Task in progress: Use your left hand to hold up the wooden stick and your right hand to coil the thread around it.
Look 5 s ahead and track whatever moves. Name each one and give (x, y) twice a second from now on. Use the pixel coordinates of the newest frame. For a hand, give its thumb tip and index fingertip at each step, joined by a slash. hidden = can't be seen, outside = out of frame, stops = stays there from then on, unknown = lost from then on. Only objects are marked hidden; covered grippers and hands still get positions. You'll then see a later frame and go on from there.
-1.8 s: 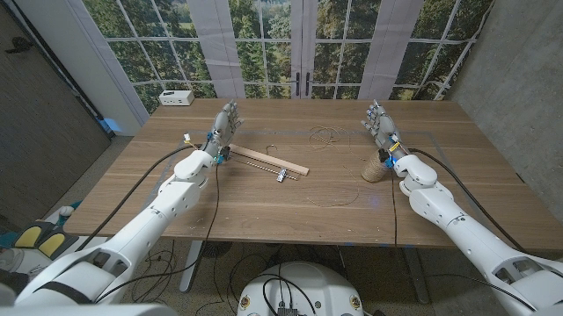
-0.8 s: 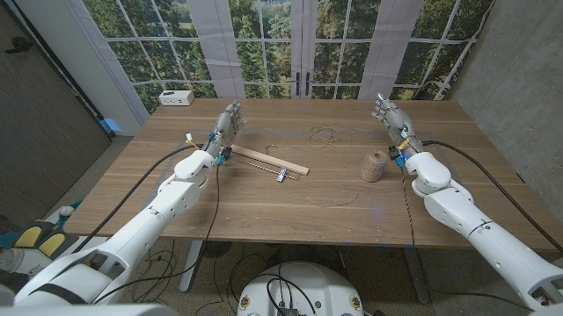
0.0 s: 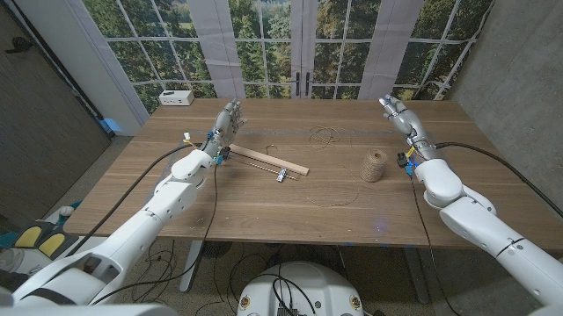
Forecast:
right hand: (381, 100)/(387, 97) (375, 112)/(386, 104) (372, 124)/(387, 113) (370, 135)/(387, 121) (368, 145)/(386, 129) (367, 155)/(386, 137) (366, 163)/(386, 145) (367, 170)/(387, 153) (368, 170)/(387, 154) (367, 168)/(387, 154) (365, 165)/(386, 155)

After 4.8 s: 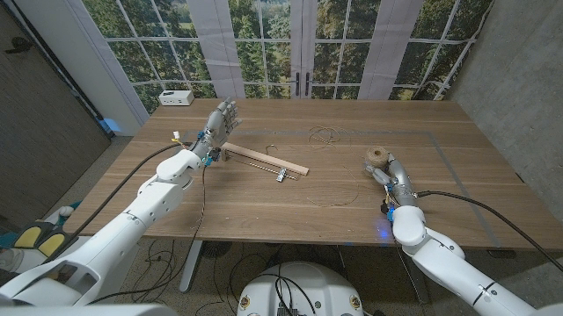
spool of brown twine: (375, 163) (373, 162) (373, 158) (374, 154) (374, 150) (372, 149) (371, 149) (371, 150) stops
left hand: (229, 98)/(234, 103) (229, 99)/(234, 103) (233, 106)/(236, 105) (236, 113)/(239, 107) (240, 120)/(241, 109) (239, 130)/(238, 117) (239, 137)/(238, 123) (240, 140)/(240, 127) (241, 143)/(242, 130) (242, 147)/(245, 134) (241, 152)/(247, 139)
right hand: (367, 167)/(387, 155) (362, 163)/(384, 154) (362, 159)/(385, 151) (362, 156)/(386, 147) (362, 152)/(386, 144) (360, 150)/(384, 142) (359, 151)/(384, 142) (358, 152)/(383, 143) stops

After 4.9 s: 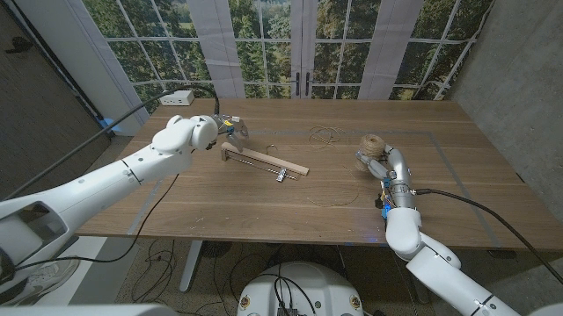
wooden clip hanger: (266, 161) (266, 161) (266, 161) (265, 160) (265, 158) (267, 154) (268, 149) (268, 142) (269, 134) (271, 128) (273, 121)
spool of brown twine: (370, 154) (370, 154) (370, 154) (369, 154) (369, 153) (369, 151) (369, 150) (369, 141) (366, 128) (361, 113) (356, 99)
left hand: (241, 151)/(247, 138) (239, 154)/(247, 142) (240, 157)/(248, 146) (243, 156)/(249, 146) (243, 154)/(249, 144) (242, 150)/(249, 140) (241, 146)/(248, 136) (239, 139)/(246, 128) (238, 131)/(244, 119) (237, 123)/(244, 112) (237, 116)/(244, 104)
right hand: (358, 154)/(383, 147) (358, 154)/(384, 148) (358, 155)/(383, 148) (357, 155)/(382, 148) (356, 154)/(382, 147) (357, 152)/(382, 145) (357, 151)/(383, 144) (357, 143)/(382, 135) (353, 130)/(379, 120) (348, 117)/(374, 105) (343, 104)/(369, 89)

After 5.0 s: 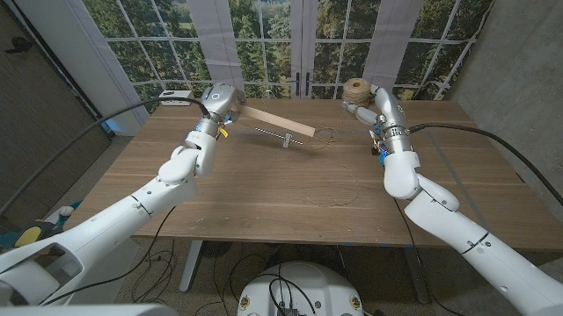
wooden clip hanger: (273, 121) (278, 118) (286, 113) (294, 109) (300, 105) (302, 99) (304, 93) (304, 90) (304, 85) stops
spool of brown twine: (356, 99) (349, 83) (342, 70) (337, 61) (331, 53) (329, 52) (327, 54) (325, 68) (320, 86) (318, 101) (315, 116)
left hand: (237, 116)/(244, 104) (243, 112)/(249, 100) (249, 110)/(255, 97) (259, 106)/(264, 93) (264, 102)/(268, 90) (266, 99)/(270, 87) (268, 96)/(271, 83) (268, 92)/(272, 80) stops
right hand: (343, 104)/(369, 89) (336, 91)/(362, 73) (329, 80)/(353, 58) (323, 71)/(348, 47) (318, 64)/(343, 39) (315, 65)/(341, 38) (313, 68)/(340, 39) (311, 83)/(336, 54) (306, 98)/(331, 71) (305, 112)/(329, 87) (305, 125)/(327, 103)

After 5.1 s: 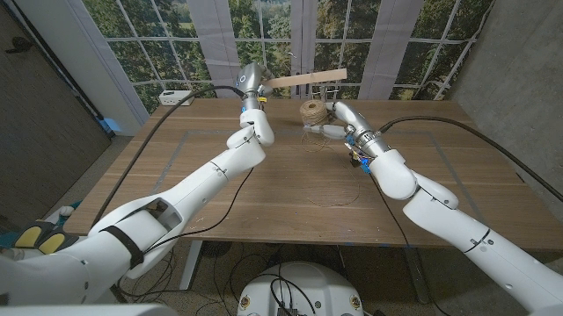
wooden clip hanger: (304, 81) (303, 76) (303, 72) (303, 72) (303, 77) (304, 84) (305, 91) (308, 100) (309, 105) stops
spool of brown twine: (315, 119) (316, 127) (320, 133) (329, 138) (342, 142) (350, 134) (351, 116) (346, 96) (335, 79) (325, 68) (317, 59)
left hand: (268, 90)/(270, 76) (267, 88)/(268, 75) (266, 86)/(267, 73) (266, 86)/(266, 72) (267, 87)/(268, 74) (269, 89)/(271, 76) (271, 91)/(274, 79) (274, 95)/(277, 83) (273, 98)/(279, 86) (272, 102)/(279, 90) (270, 103)/(278, 90)
right hand: (304, 128)/(326, 106) (305, 135)/(327, 114) (310, 140)/(331, 120) (321, 143)/(340, 126) (333, 144)/(353, 131) (340, 134)/(360, 123) (340, 118)/(361, 105) (336, 99)/(358, 83) (324, 85)/(347, 65) (313, 76)/(337, 51) (305, 68)/(329, 41)

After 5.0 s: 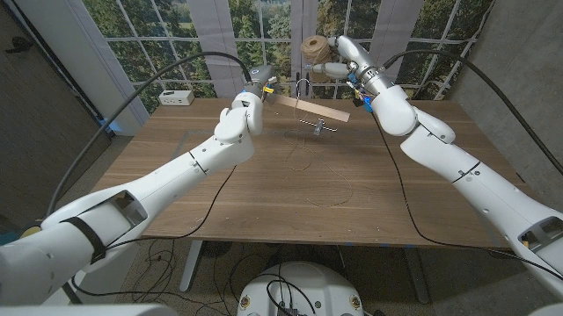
wooden clip hanger: (308, 109) (311, 102) (316, 98) (319, 92) (320, 89) (322, 85) (321, 82) (321, 79) stops
spool of brown twine: (317, 59) (316, 54) (319, 60) (327, 70) (333, 90) (338, 109) (341, 125) (343, 135) (345, 144) (351, 145) (351, 138)
left hand: (270, 103)/(278, 90) (273, 97)/(281, 86) (279, 94)/(286, 82) (282, 89)/(289, 77) (283, 86)/(287, 75) (284, 84)/(286, 72) (283, 82)/(285, 70) (282, 80)/(284, 68) stops
right hand: (305, 68)/(329, 41) (304, 64)/(328, 36) (308, 73)/(332, 43) (316, 84)/(340, 56) (321, 102)/(345, 76) (327, 119)/(351, 96) (330, 133)/(354, 113) (332, 141)/(355, 124) (335, 147)/(356, 133) (340, 147)/(362, 133) (341, 138)/(362, 126)

